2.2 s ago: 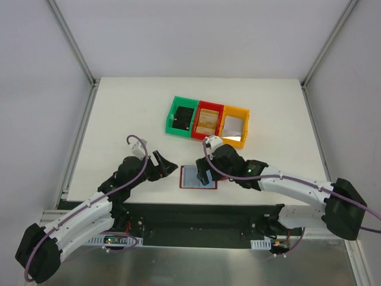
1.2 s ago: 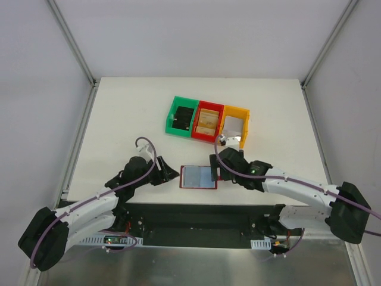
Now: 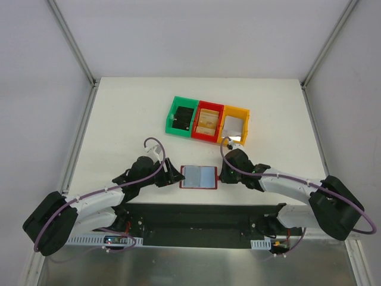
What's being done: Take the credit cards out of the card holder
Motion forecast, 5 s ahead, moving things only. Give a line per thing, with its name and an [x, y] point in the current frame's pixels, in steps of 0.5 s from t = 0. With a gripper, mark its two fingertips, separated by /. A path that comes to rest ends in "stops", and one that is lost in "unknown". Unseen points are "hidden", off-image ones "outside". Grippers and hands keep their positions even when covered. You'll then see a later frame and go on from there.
robot's left gripper: [176, 179]/[184, 177] [175, 180]/[182, 178] [178, 176]/[185, 174] [182, 178]/[189, 177] [183, 176]/[190, 176] [180, 174]/[188, 173] [185, 177]/[193, 177] [191, 178]/[198, 179] [204, 178]/[210, 180] [187, 173]/[198, 175] [182, 177]/[193, 178]

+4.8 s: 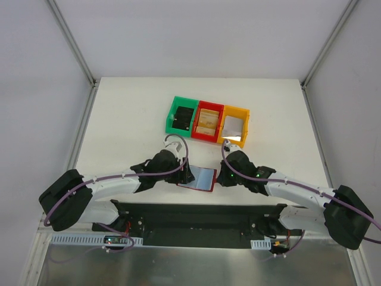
robot's left gripper: [183, 177]/[194, 178] [183, 178]/[194, 179] [188, 177]/[197, 178] [193, 176]/[202, 178] [194, 174]/[203, 177] [198, 173]/[206, 176] [185, 175]/[196, 177] [181, 177]/[193, 178] [182, 173]/[193, 174] [183, 177]/[194, 178] [188, 178]/[198, 180]

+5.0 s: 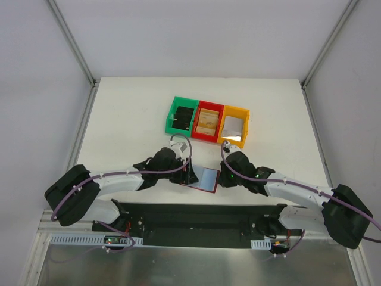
robot's left gripper: [189, 178]/[198, 180] [197, 178]/[205, 181] [202, 179]/[210, 182] [196, 173]/[205, 176] [189, 173]/[197, 174] [187, 171]/[196, 172] [191, 174]/[198, 175] [191, 176]/[196, 176] [190, 177]/[192, 177] stops
robot's right gripper: [218, 181]/[218, 181] [218, 181]/[218, 181] [218, 181]/[218, 181] [219, 181]/[219, 181] [222, 179]/[229, 179] [222, 167]/[228, 166] [205, 183]/[210, 182] [198, 180]/[205, 180] [197, 178]/[203, 178] [195, 178]/[201, 178] [194, 178]/[200, 178]

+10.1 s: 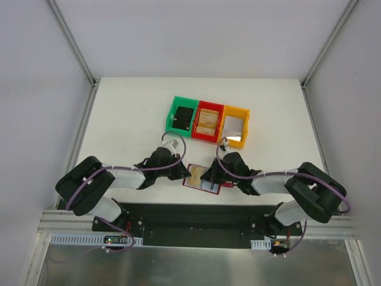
robot's right gripper: [201, 177]/[201, 177] [202, 176]/[202, 176] [198, 175]/[203, 177] [197, 176]/[202, 177] [197, 175]/[200, 176] [195, 173]/[199, 175] [193, 175]/[197, 176] stops

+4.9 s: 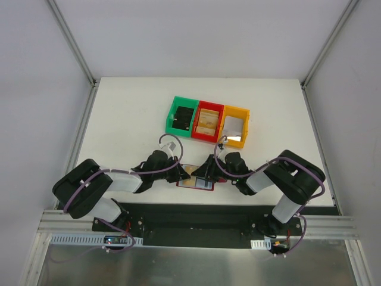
gold credit card: [190, 176] [188, 176] [189, 176] [190, 176] [193, 175] [193, 175] [193, 175] [195, 175] [195, 175] [196, 175] [199, 175]
robot's right gripper: [191, 173]/[195, 175] [190, 172]/[194, 174] [190, 172]/[194, 174] [190, 172]/[194, 174] [190, 173]/[194, 175] [191, 173]/[193, 174] [193, 174]/[195, 175] [194, 174]/[196, 175] [196, 175]/[196, 175] [198, 175]/[198, 175] [200, 175]/[200, 175]

